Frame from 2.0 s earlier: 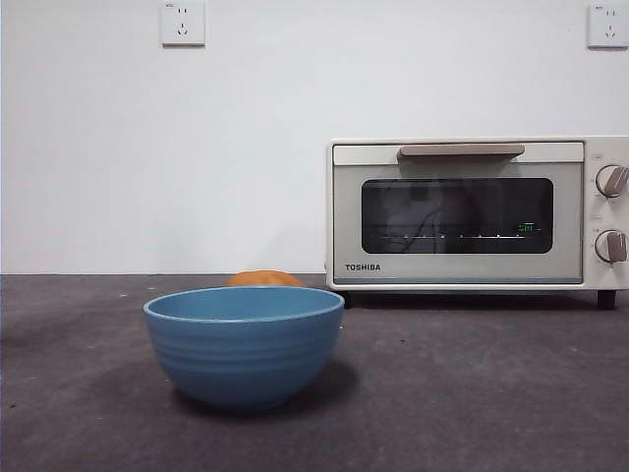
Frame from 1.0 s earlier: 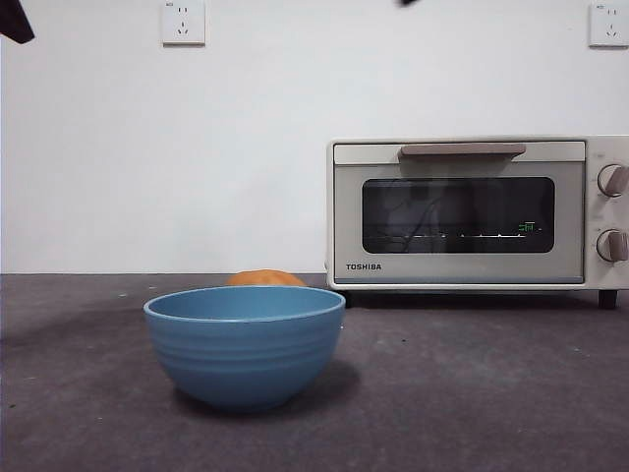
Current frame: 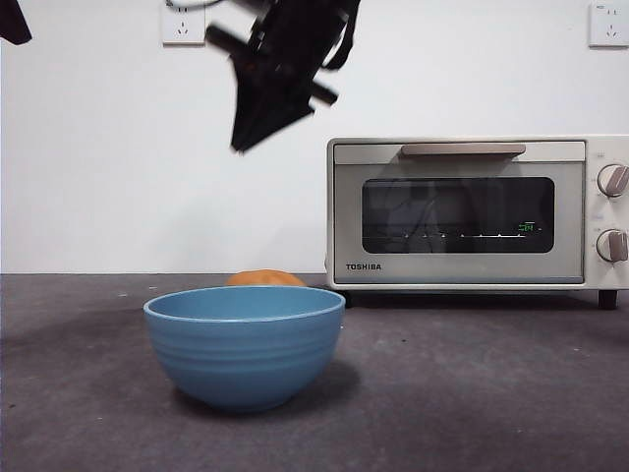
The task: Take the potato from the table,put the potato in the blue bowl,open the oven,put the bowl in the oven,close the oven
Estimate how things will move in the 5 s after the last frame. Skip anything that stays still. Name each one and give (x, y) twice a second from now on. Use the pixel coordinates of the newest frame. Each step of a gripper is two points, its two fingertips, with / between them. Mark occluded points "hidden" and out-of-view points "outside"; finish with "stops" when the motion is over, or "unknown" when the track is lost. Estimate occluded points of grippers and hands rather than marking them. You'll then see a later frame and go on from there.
orange-brown potato: (266, 294) (266, 294) (268, 294) (275, 272) (321, 163) (466, 20) (395, 110) (278, 225) (258, 259) (248, 310) (243, 334)
left gripper: (18, 44)/(31, 38) (18, 44)/(31, 38) (13, 45)/(26, 39) (13, 45)/(26, 39) (22, 42)/(36, 36) (50, 33)/(61, 27) (55, 31)/(67, 26) (60, 52)/(71, 46) (69, 66)/(79, 60) (75, 63)/(85, 57) (128, 50)/(135, 46)
right gripper: (233, 148)/(241, 152) (203, 271)/(268, 262) (225, 300)/(279, 288) (253, 283)/(295, 271) (257, 207)/(313, 199) outside (326, 114)/(437, 135) (224, 221)/(329, 228) (221, 194)/(326, 206) (246, 117)/(354, 140) (365, 7)/(433, 28)

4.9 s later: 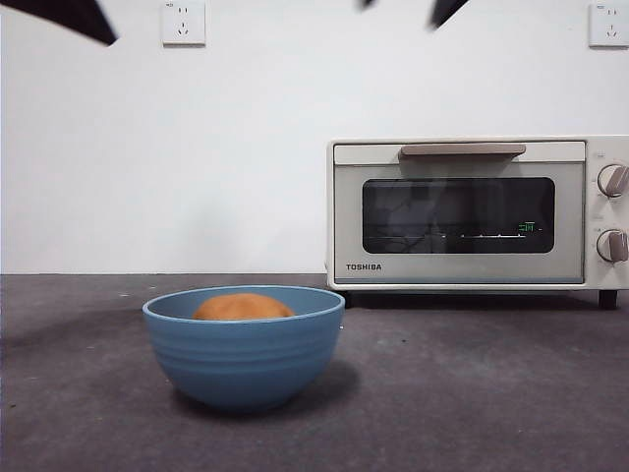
oven door with glass window: (458, 212) (458, 212) (458, 212) (458, 212) (461, 213) (468, 226) (476, 246) (484, 295) stops
left gripper: (108, 44)/(116, 39) (267, 93)/(273, 89) (378, 88)/(383, 83) (433, 137)/(437, 132) (436, 151)/(442, 146) (463, 191)/(469, 186) (471, 247)/(478, 243) (452, 283)/(458, 279) (455, 268)/(462, 264) (414, 68)/(424, 64) outside

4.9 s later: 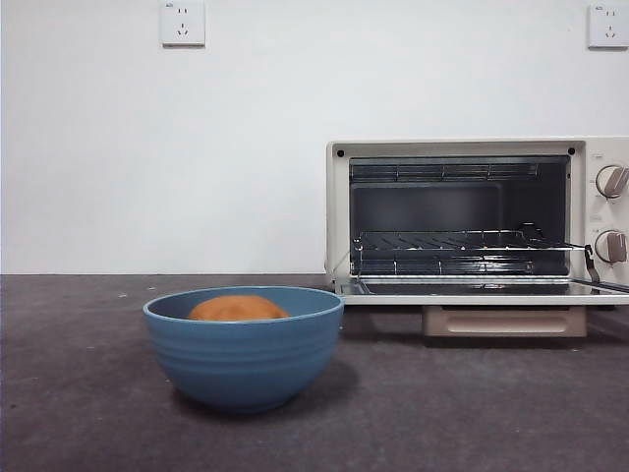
orange-brown potato: (238, 335) (238, 335) (238, 335) (238, 335) (238, 335) (238, 330) (301, 234) (421, 179) (489, 196) hidden (498, 204)
blue bowl: (244, 345) (244, 345) (244, 345) (244, 345) (244, 345) (245, 342) (307, 244) (428, 186) (495, 204) (499, 212) (500, 212)
right gripper: outside outside (322, 0)/(391, 12) (296, 145)/(366, 164) (284, 279)/(357, 293) (316, 306)/(343, 310) (384, 222)/(392, 222) (491, 172)/(498, 176) (548, 197)/(554, 202) (549, 208)/(555, 216) (548, 210)/(553, 218)

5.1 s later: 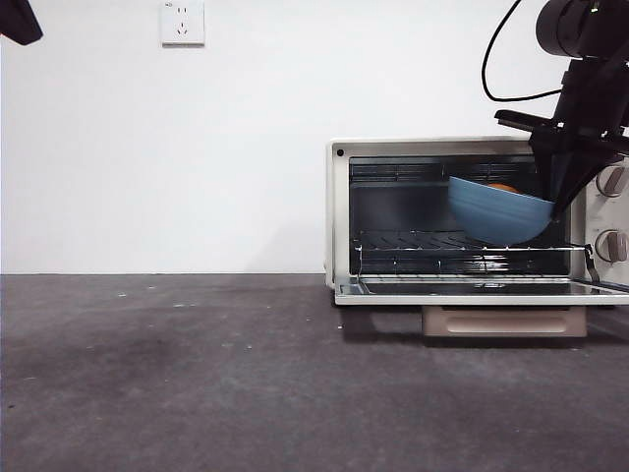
blue bowl: (500, 211) (495, 215) (491, 215) (491, 215) (491, 215) (491, 215) (491, 215) (491, 214) (488, 205) (480, 200) (475, 200)
oven door with glass window: (484, 292) (484, 292) (484, 292) (484, 292) (484, 292) (484, 292) (484, 292) (484, 289) (482, 264) (473, 228) (465, 214)
left gripper: (25, 44)/(41, 36) (25, 44)/(41, 36) (57, 46)/(72, 38) (210, 86)/(217, 79) (315, 216)/(321, 209) (333, 288)/(337, 284) (338, 322)/(341, 318) (337, 309)/(340, 306) (351, 280)/(354, 276) (361, 226)/(364, 222) (360, 173)/(363, 170)
right gripper: (547, 210)/(552, 218) (534, 195)/(559, 213) (538, 134)/(568, 147) (575, 0)/(602, 6) outside outside outside outside outside outside outside

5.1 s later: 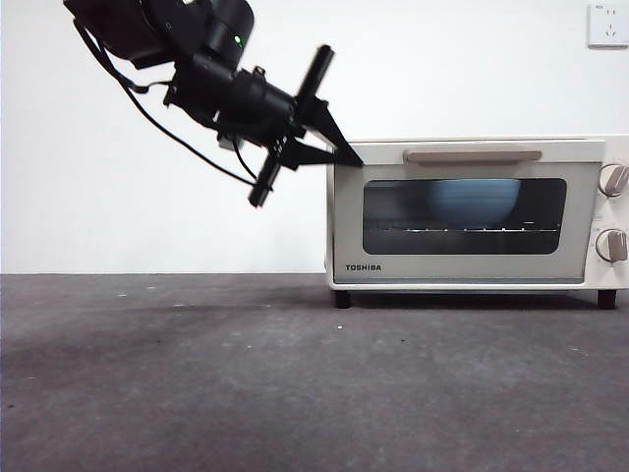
left gripper: (360, 166)/(363, 163) (357, 118)/(360, 115) (329, 31)/(332, 27) outside outside outside outside outside outside outside outside
right gripper: outside outside outside outside outside outside outside outside (588, 79)/(594, 82) (579, 68)/(585, 71) (579, 68)/(585, 71)

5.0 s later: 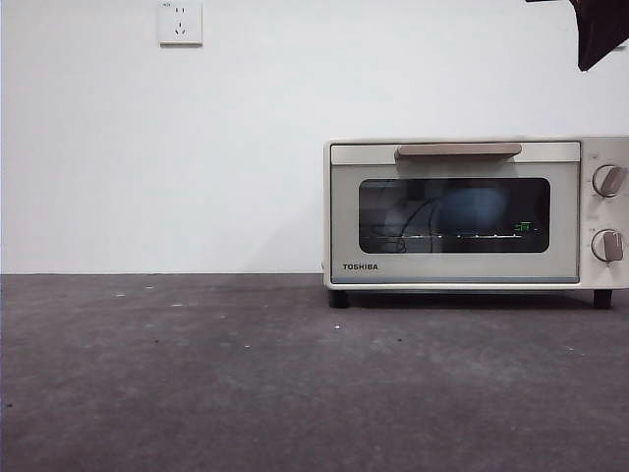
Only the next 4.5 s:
right gripper: (579, 68)/(585, 71) (579, 68)/(585, 71) (585, 60)/(591, 63) (600, 40)/(607, 43) outside outside outside outside outside outside

